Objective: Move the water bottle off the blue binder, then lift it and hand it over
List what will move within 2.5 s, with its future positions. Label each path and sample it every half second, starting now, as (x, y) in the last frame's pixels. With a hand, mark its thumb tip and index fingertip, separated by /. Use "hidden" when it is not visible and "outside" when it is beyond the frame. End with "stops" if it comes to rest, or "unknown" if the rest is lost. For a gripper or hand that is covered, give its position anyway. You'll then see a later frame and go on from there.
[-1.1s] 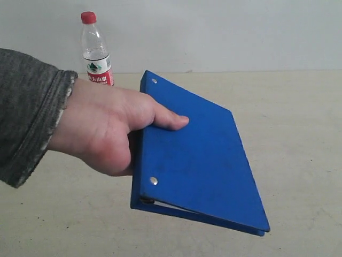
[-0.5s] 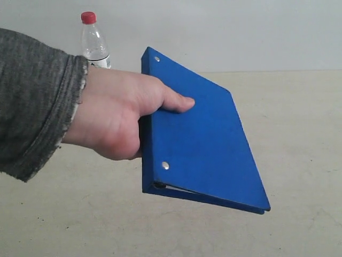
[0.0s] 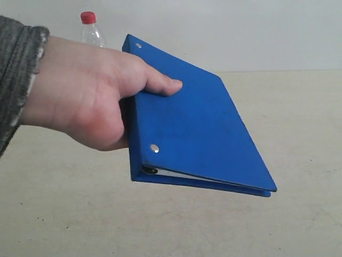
blue ring binder: (190, 121) (146, 117) (136, 108) (133, 99) (131, 96) (130, 101)
human hand: (182, 84)/(172, 105) (136, 81)/(129, 102) (123, 69)/(116, 93) (120, 59)/(113, 84) (118, 56)/(110, 81) (118, 61)/(110, 86)

